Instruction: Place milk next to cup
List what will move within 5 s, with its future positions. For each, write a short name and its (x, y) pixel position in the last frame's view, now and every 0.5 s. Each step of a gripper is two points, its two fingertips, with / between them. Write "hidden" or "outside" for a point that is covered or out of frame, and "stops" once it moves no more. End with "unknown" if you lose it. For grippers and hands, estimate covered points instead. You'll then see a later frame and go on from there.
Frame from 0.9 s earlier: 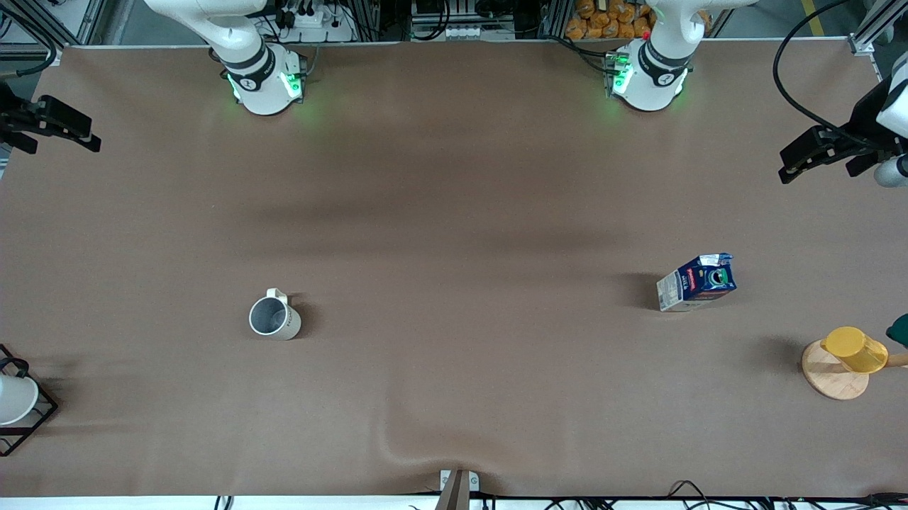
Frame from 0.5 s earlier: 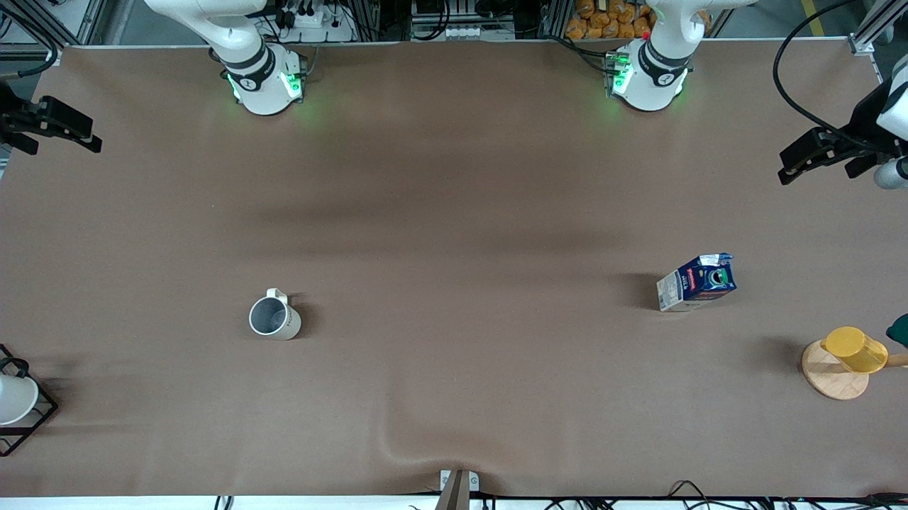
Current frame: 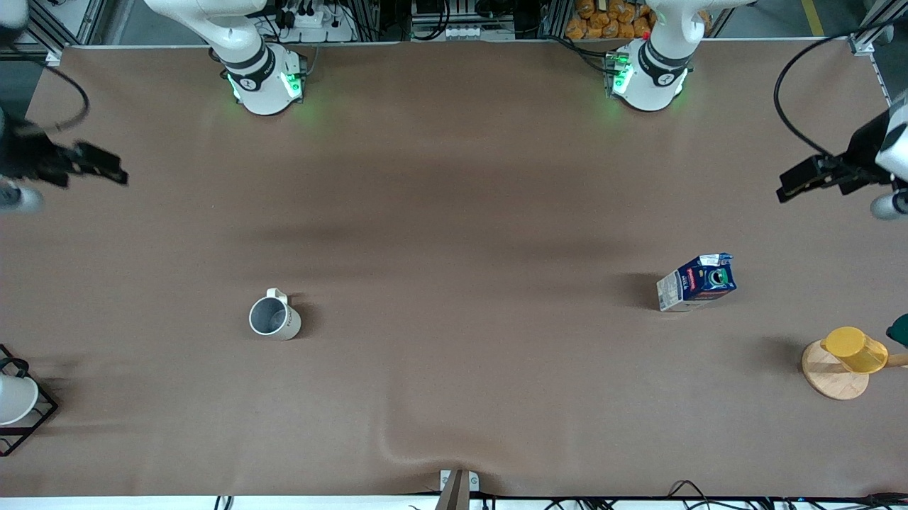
grey mug: (274, 316) (274, 316) (274, 316) (274, 316) (274, 316) (289, 315) (309, 315) (351, 307) (408, 291) (439, 290) (444, 295)
blue and white milk carton: (697, 282) (697, 282) (697, 282) (697, 282) (697, 282) (697, 281) (698, 281) (694, 275) (653, 263) (601, 244) (556, 228)
robot's left gripper: (782, 198)/(839, 190) (747, 250)/(797, 242) (722, 269)/(767, 263) (709, 280)/(752, 274) (697, 279)/(739, 274) (697, 277)/(729, 273) (700, 276)/(725, 273) (701, 269)/(727, 267) (658, 256)/(685, 253) (600, 234)/(627, 232) (566, 212)/(594, 213)
robot's right gripper: (72, 184)/(126, 181) (155, 266)/(202, 260) (191, 310)/(234, 302) (223, 327)/(263, 314) (234, 333)/(273, 320) (260, 328)/(274, 324) (273, 323)/(275, 323) (331, 306)/(333, 306) (391, 280)/(393, 281) (428, 278)/(429, 279) (423, 281)/(438, 292)

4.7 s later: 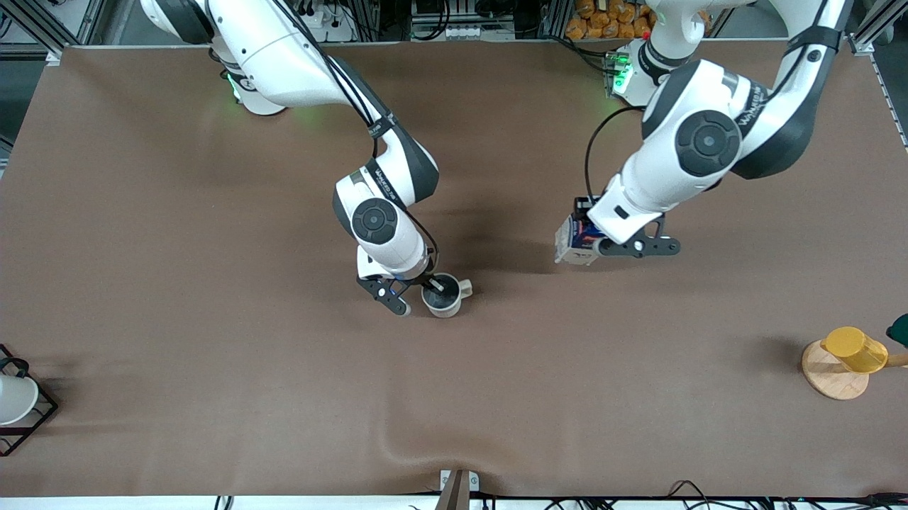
blue and white milk carton: (580, 234) (536, 224) (493, 215) (470, 218) (458, 228) (447, 239) stops
robot's left gripper: (585, 222)/(612, 222) (545, 203)/(572, 205) (482, 192)/(509, 192) (457, 211)/(483, 208) (437, 221)/(463, 219) (435, 225)/(461, 223) (436, 228)/(462, 226) (429, 229)/(470, 227) (422, 228)/(466, 227) (510, 218)/(564, 213) (696, 213)/(755, 199)
robot's right gripper: (428, 283)/(431, 285) (416, 281)/(440, 300) (361, 290)/(395, 312) (255, 305)/(295, 317) (194, 310)/(238, 314) (140, 299)/(186, 296) (104, 283)/(154, 280) (59, 238)/(116, 234) (30, 197)/(88, 195) (29, 190)/(86, 188) (30, 187)/(87, 188)

